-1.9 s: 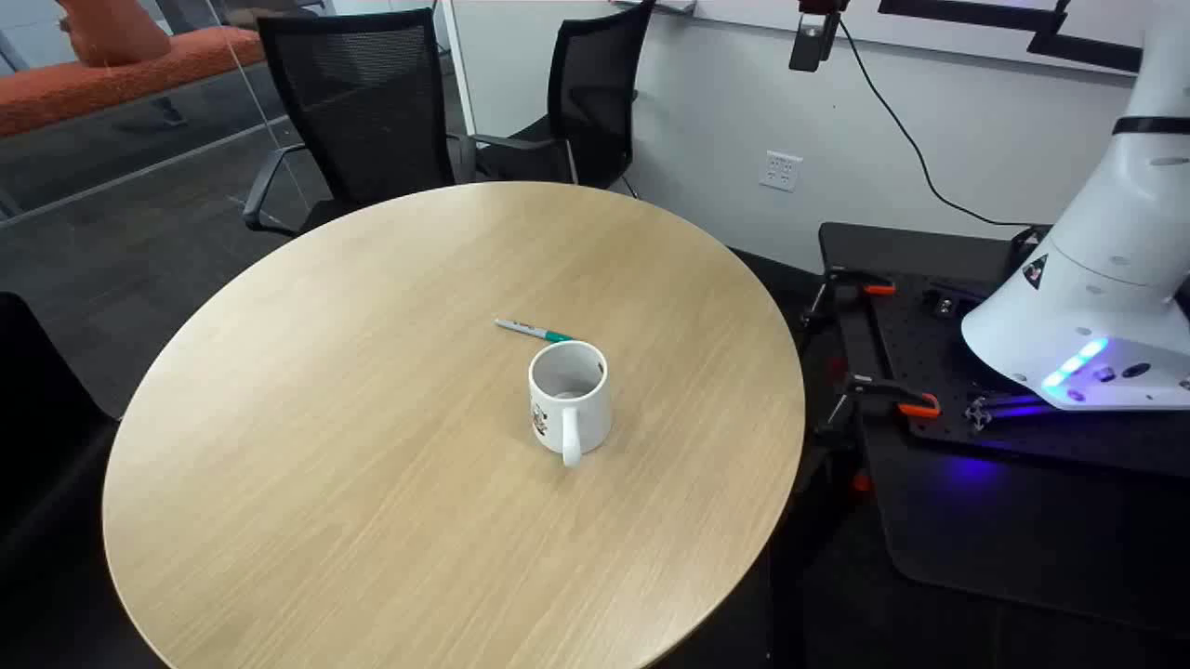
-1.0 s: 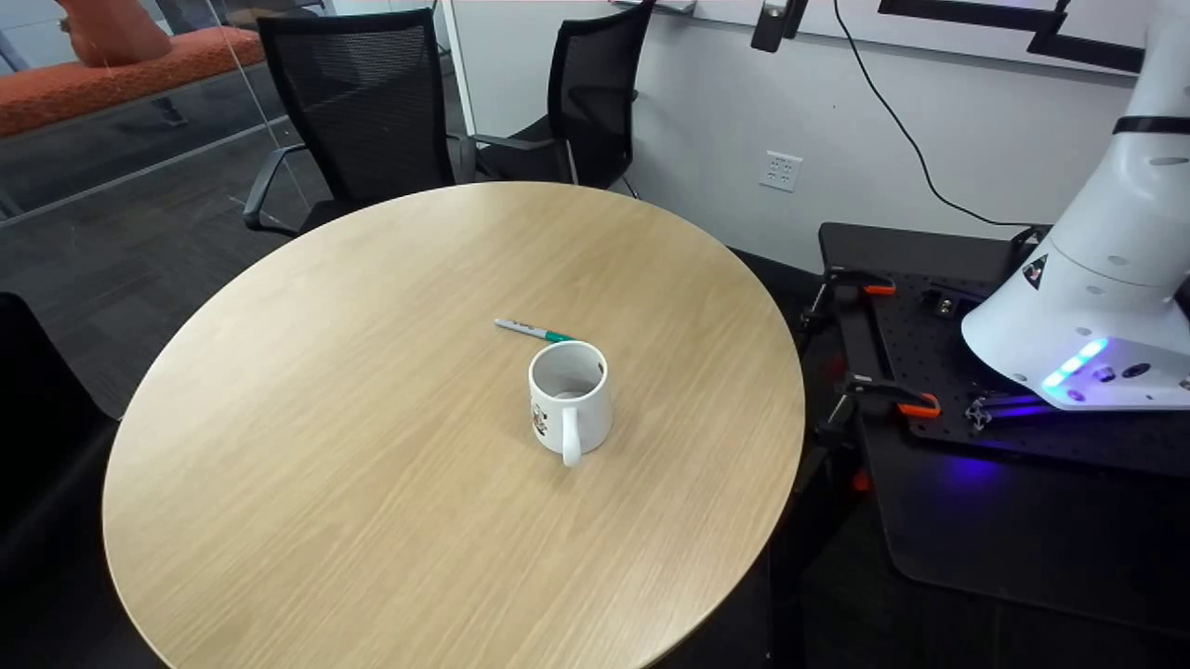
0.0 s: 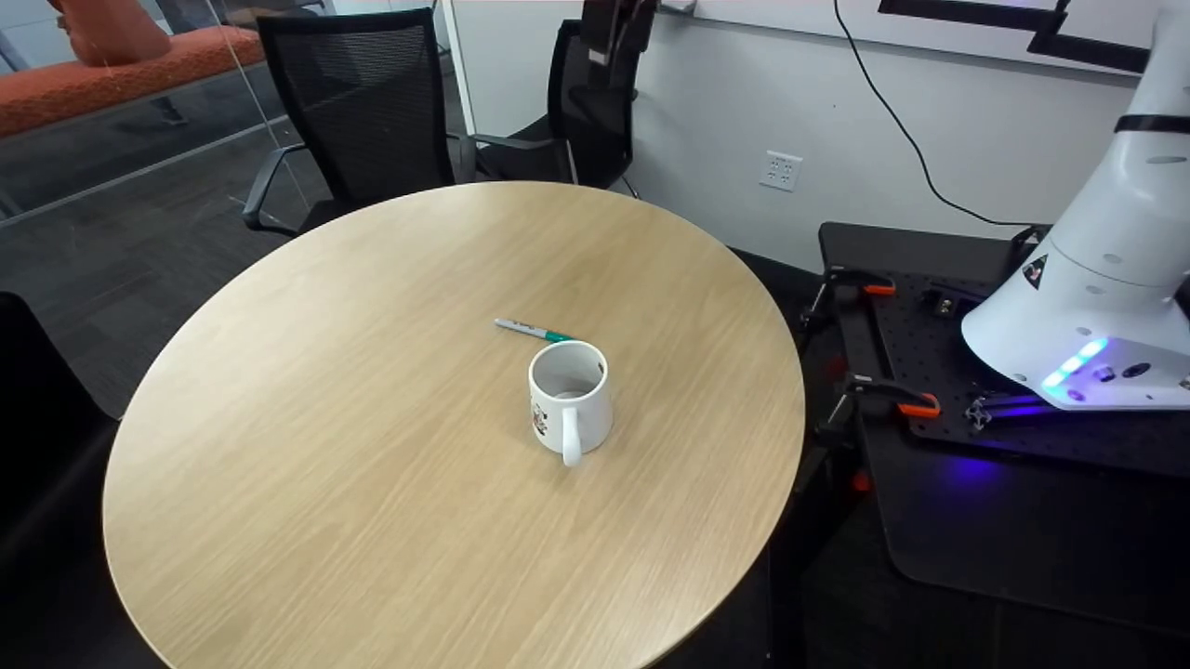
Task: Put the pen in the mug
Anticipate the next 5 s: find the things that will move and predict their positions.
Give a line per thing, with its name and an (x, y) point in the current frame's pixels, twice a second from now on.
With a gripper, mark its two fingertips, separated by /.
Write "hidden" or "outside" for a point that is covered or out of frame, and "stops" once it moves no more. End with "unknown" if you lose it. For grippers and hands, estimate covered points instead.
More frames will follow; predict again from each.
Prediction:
gripper: (631, 49)/(598, 83) (600, 126)/(574, 165) (575, 194)/(552, 235) (574, 212)/(551, 255) (568, 231)/(546, 272) (551, 263)/(528, 304) (548, 283)/(524, 323) (543, 297)/(519, 336) (536, 310)/(515, 343) (524, 323)/(518, 334) (510, 325)/(507, 331)

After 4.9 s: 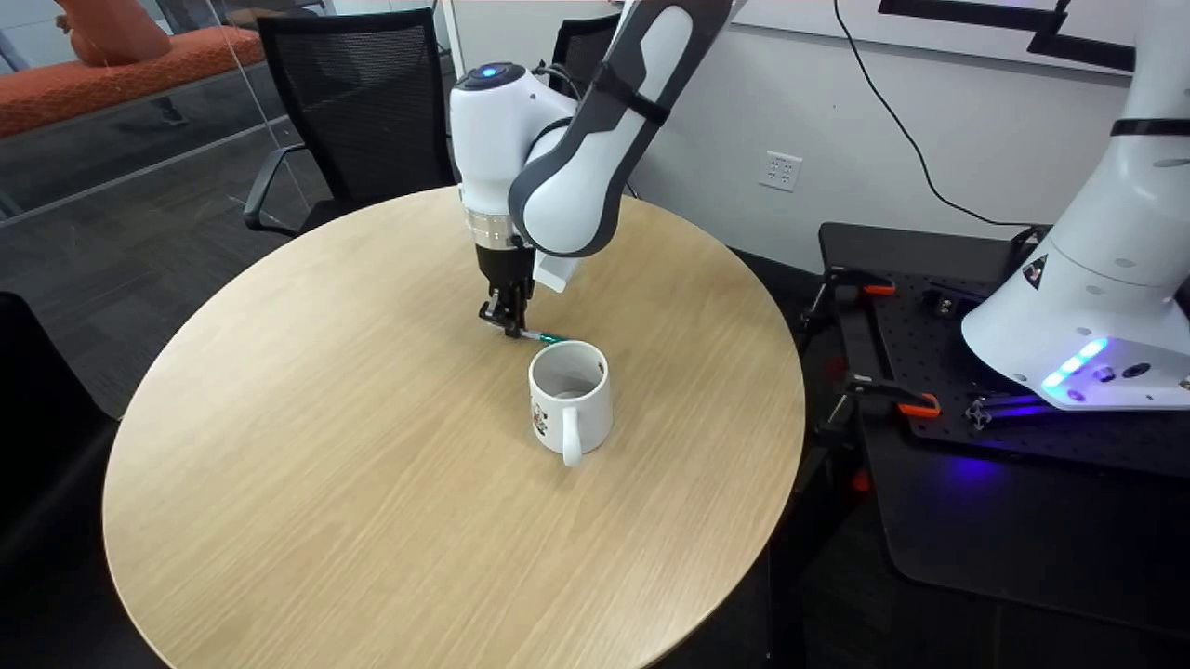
green-capped marker pen: (534, 334) (539, 287) (553, 240) (581, 206) (579, 203) (551, 206) (530, 210) (539, 228) (531, 254) (508, 274) (508, 281)
gripper: (516, 327)/(513, 333) (501, 293)/(497, 298) (532, 233)/(528, 239) (563, 201)/(562, 207) (552, 200)/(551, 207) (520, 194)/(521, 199) (506, 210)/(511, 214) (525, 231)/(534, 233) (515, 258)/(525, 260) (490, 280)/(502, 281) (493, 284)/(505, 285)

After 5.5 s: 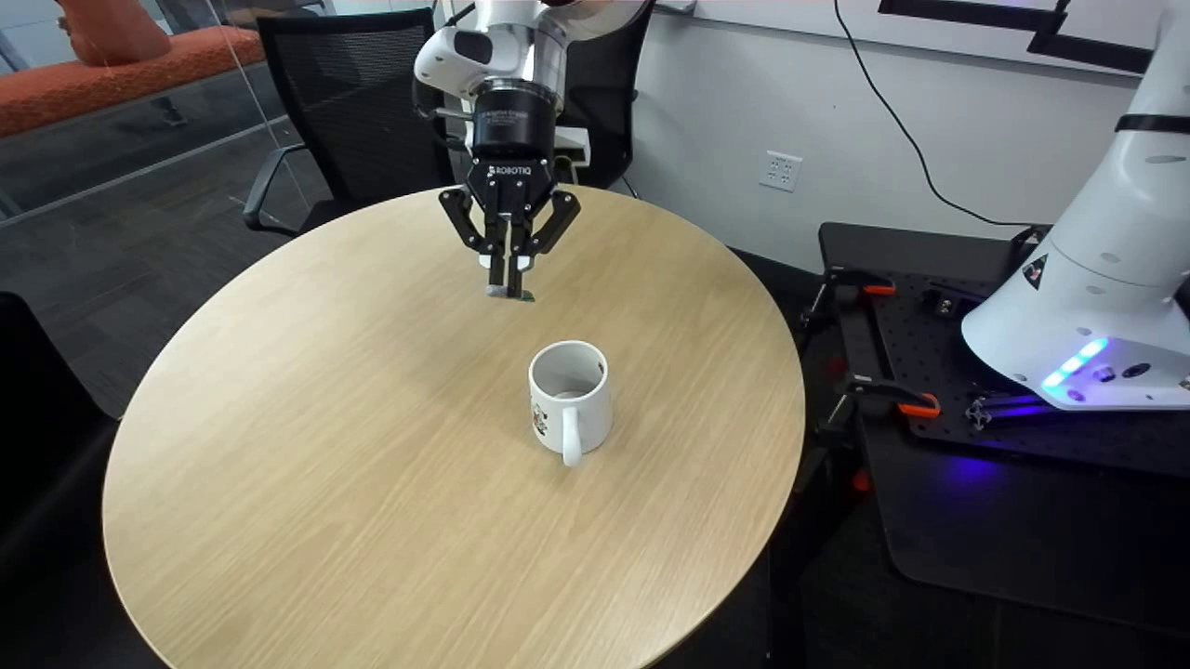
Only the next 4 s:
green-capped marker pen: (511, 294) (537, 304) (563, 322) (565, 348) (559, 363) (576, 394) stops
gripper: (498, 297)/(511, 298) (527, 304)/(541, 304) (557, 325)/(571, 323) (556, 349)/(569, 347) (541, 359)/(567, 356) (509, 351)/(585, 341) (494, 344)/(585, 333) (468, 312)/(574, 304) (459, 298)/(572, 291)

